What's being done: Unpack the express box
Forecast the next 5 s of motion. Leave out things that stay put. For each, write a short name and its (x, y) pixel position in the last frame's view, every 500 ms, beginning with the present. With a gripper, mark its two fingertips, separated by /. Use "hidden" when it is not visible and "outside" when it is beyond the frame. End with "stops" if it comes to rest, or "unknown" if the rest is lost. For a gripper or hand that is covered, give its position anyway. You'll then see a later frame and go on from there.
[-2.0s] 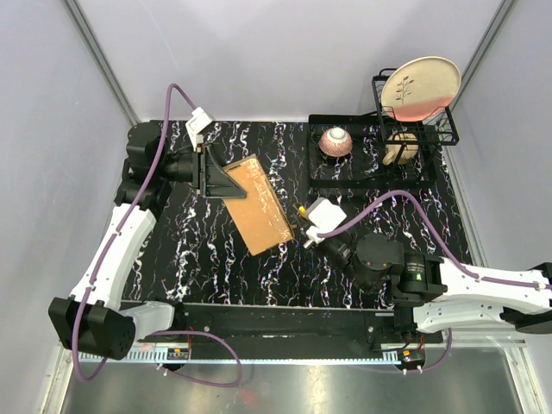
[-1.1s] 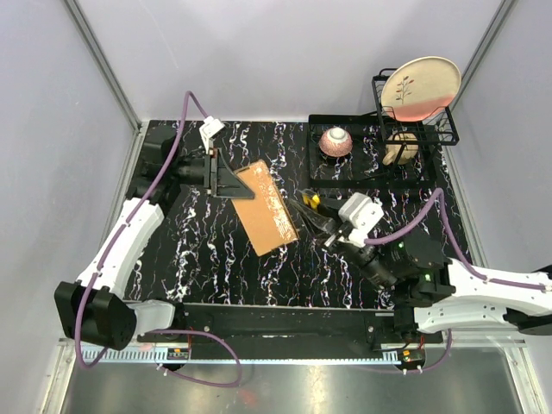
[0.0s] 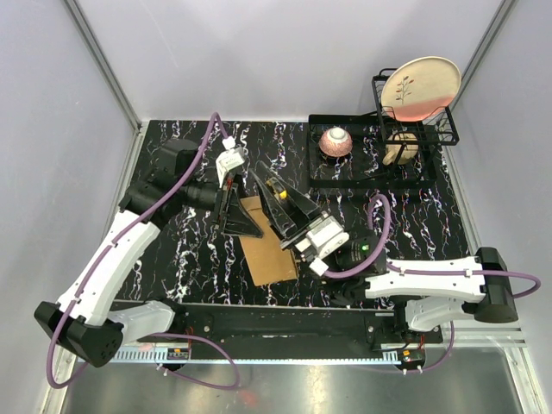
brown cardboard box: (267, 239) (266, 238) (266, 237) (265, 236) (265, 235) (256, 239) (245, 241) (245, 246) (245, 251) (242, 240) (238, 228)
yellow utility knife: (279, 194) (278, 200) (282, 202) (284, 204) (286, 205) (289, 211) (291, 219) (295, 233) (297, 247) (306, 236) (316, 225)
left gripper: (263, 235)/(255, 216) (262, 234)/(254, 215) (261, 234)/(254, 215) (261, 233)/(254, 214) (261, 232)/(254, 213) (255, 239)/(249, 220) (246, 245)/(242, 227) (244, 253)/(242, 235) (244, 260)/(243, 242) (240, 251)/(242, 230) (235, 242)/(240, 218)
right gripper: (251, 171)/(260, 162) (251, 180)/(260, 172) (256, 188)/(266, 181) (262, 195)/(271, 187) (269, 202)/(277, 194) (271, 210)/(279, 201) (273, 219)/(280, 210) (277, 235)/(282, 225) (280, 249)/(282, 239) (289, 236)/(294, 228) (300, 221)/(307, 216)

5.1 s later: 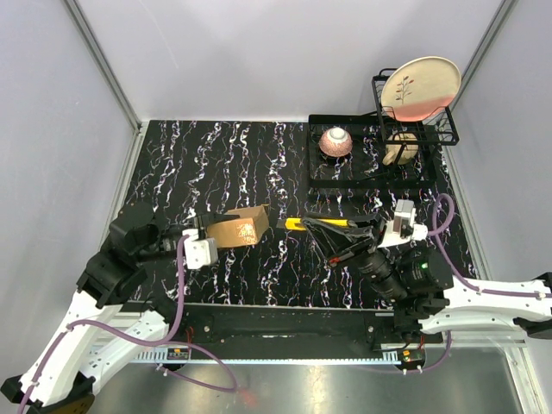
brown cardboard box: (238, 227) (242, 225) (244, 225) (245, 227) (245, 227) (245, 226) (248, 230) (250, 264) (251, 288) (256, 261) (262, 228)
yellow utility knife: (317, 223) (305, 226) (301, 226) (303, 225) (303, 224) (300, 224) (334, 222) (340, 215) (341, 212) (329, 218) (317, 225)
left gripper: (235, 241)/(240, 216) (238, 241)/(243, 215) (239, 241)/(245, 215) (240, 242)/(246, 216) (240, 242)/(246, 216) (240, 242)/(246, 216) (241, 244)/(249, 219) (236, 272)/(251, 253) (232, 293)/(252, 276) (243, 271)/(257, 251) (256, 245)/(264, 219)
right gripper: (301, 220)/(308, 215) (288, 222)/(295, 217) (284, 223)/(290, 217) (285, 222)/(291, 216) (285, 221)/(291, 215) (283, 221)/(289, 215) (317, 218)/(323, 213) (322, 210)/(329, 204) (322, 208)/(328, 200) (310, 216)/(317, 208) (298, 224)/(305, 216)

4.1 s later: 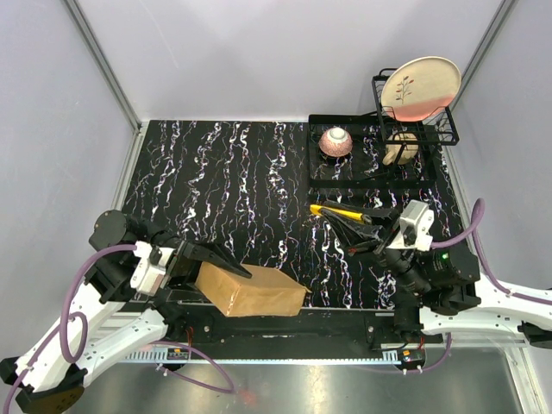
brown cardboard box: (251, 289) (258, 254) (262, 225) (262, 222) (261, 223) (261, 220) (260, 217) (259, 211) (257, 202) (247, 187) (251, 190)
yellow utility knife: (339, 213) (327, 219) (314, 227) (312, 229) (311, 227) (308, 224) (306, 220) (305, 215) (307, 211) (303, 222) (331, 217)
left gripper: (232, 293)/(252, 277) (246, 265)/(259, 244) (256, 242)/(263, 216) (255, 240)/(262, 213) (254, 241)/(261, 214) (254, 238)/(260, 211) (254, 233)/(259, 207) (255, 228)/(257, 202) (257, 218)/(252, 193) (248, 203)/(235, 181) (253, 202)/(234, 180)
right gripper: (319, 210)/(326, 202) (307, 217)/(314, 210) (296, 227)/(302, 219) (294, 228)/(300, 220) (293, 226)/(299, 218) (290, 222)/(296, 214) (288, 217)/(294, 210) (287, 213)/(293, 205) (290, 208)/(296, 201) (286, 219)/(292, 212) (312, 214)/(319, 207)

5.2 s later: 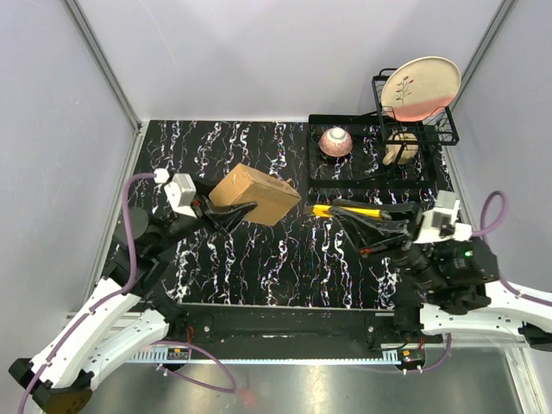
brown cardboard box: (255, 195) (254, 162) (268, 170) (266, 188) (263, 197) (263, 200) (263, 200) (262, 199) (262, 198) (262, 199) (266, 204)
yellow utility knife: (348, 212) (360, 212) (346, 201) (324, 198) (310, 201) (307, 211) (308, 215) (311, 214) (311, 213) (310, 211) (310, 208)
left gripper: (257, 204)/(236, 183) (244, 154)/(232, 146) (256, 157)/(246, 149) (258, 174)/(249, 164) (258, 184)/(249, 173) (257, 187)/(249, 175) (257, 187)/(248, 175) (256, 185)/(248, 173) (256, 184)/(248, 172) (257, 185)/(248, 173) (260, 190)/(251, 178)
right gripper: (329, 209)/(335, 201) (341, 209)/(347, 200) (325, 199)/(332, 190) (305, 198)/(313, 189) (291, 204)/(299, 195) (291, 215)/(299, 207) (292, 218)/(299, 210) (294, 216)/(302, 209) (294, 215)/(301, 208) (293, 213)/(301, 206) (290, 207)/(300, 202)

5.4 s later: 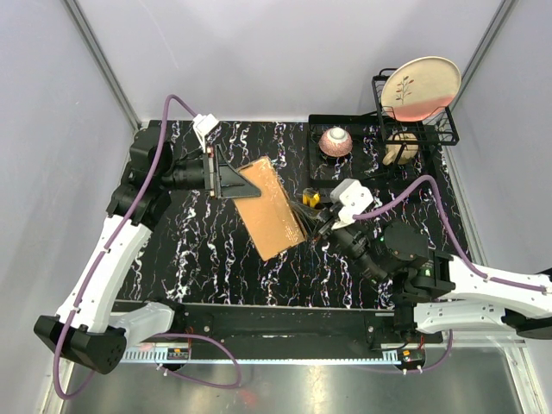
brown cardboard box: (268, 208) (267, 210) (264, 212) (265, 214) (265, 216) (261, 203) (241, 170) (234, 137) (243, 106) (234, 164) (232, 196)
yellow utility knife: (310, 205) (307, 206) (300, 205) (316, 207) (338, 209) (394, 226) (378, 207) (352, 190) (360, 197) stops
left gripper: (261, 194)/(253, 181) (260, 197)/(251, 184) (258, 201)/(250, 187) (257, 201)/(249, 186) (257, 200)/(249, 185) (245, 192)/(237, 167) (226, 175)/(215, 138) (220, 152)/(210, 112) (223, 124)/(222, 88) (242, 157)/(235, 144) (257, 158)/(253, 168)
right gripper: (289, 203)/(300, 199) (287, 204)/(298, 199) (282, 205)/(293, 198) (295, 206)/(306, 198) (314, 207)/(323, 198) (364, 226)/(368, 215) (345, 203)/(351, 193) (321, 183)/(330, 175) (331, 189)/(340, 182) stops

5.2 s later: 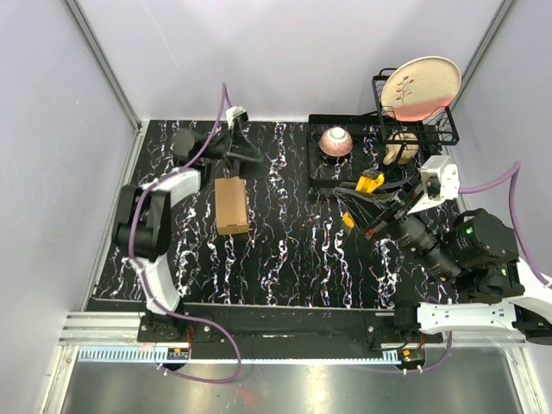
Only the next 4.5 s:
yellow utility knife: (362, 198) (361, 203) (363, 207) (335, 195) (317, 200) (311, 216) (308, 221) (297, 222) stops
left gripper: (262, 159)/(259, 175) (256, 143)/(258, 144) (242, 140)/(253, 129) (236, 163)/(229, 152) (232, 181)/(225, 169) (230, 195)/(225, 181) (229, 195)/(223, 182) (225, 199)/(220, 186) (229, 203)/(223, 189) (229, 205)/(223, 191)
right gripper: (333, 190)/(342, 183) (332, 195)/(341, 188) (335, 199)/(343, 192) (326, 215)/(321, 198) (307, 203)/(307, 193) (300, 216)/(305, 201) (289, 207)/(294, 191) (265, 184)/(271, 171) (242, 191)/(249, 177) (242, 202)/(246, 186)

